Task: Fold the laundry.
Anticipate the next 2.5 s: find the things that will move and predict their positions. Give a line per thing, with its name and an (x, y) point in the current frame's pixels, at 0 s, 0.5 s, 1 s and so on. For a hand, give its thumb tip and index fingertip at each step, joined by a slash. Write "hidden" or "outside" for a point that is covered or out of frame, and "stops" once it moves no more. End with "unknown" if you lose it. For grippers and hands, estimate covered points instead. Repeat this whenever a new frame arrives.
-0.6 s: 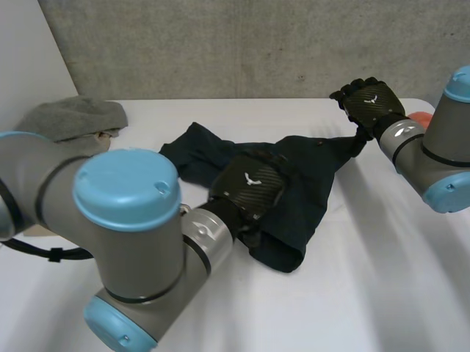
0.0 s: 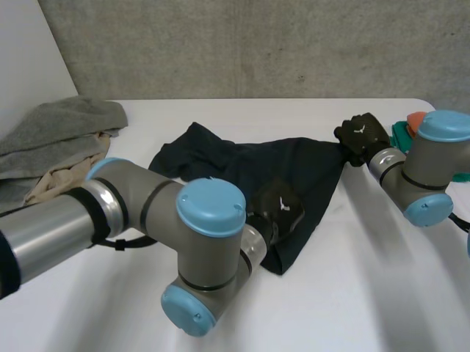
dark navy shorts: (258, 187) (252, 184) (245, 181) (237, 184) (226, 208) (226, 208)
left robot hand: (272, 244)/(292, 220) (220, 183)/(233, 156) (168, 123)/(174, 92) (124, 83)/(125, 41) (119, 156)/(126, 83) (140, 305)/(158, 247)
right robot hand: (350, 158)/(340, 146) (339, 134)/(332, 108) (329, 110)/(324, 70) (327, 108)/(320, 54) (353, 195)/(323, 135) (339, 263)/(308, 222)

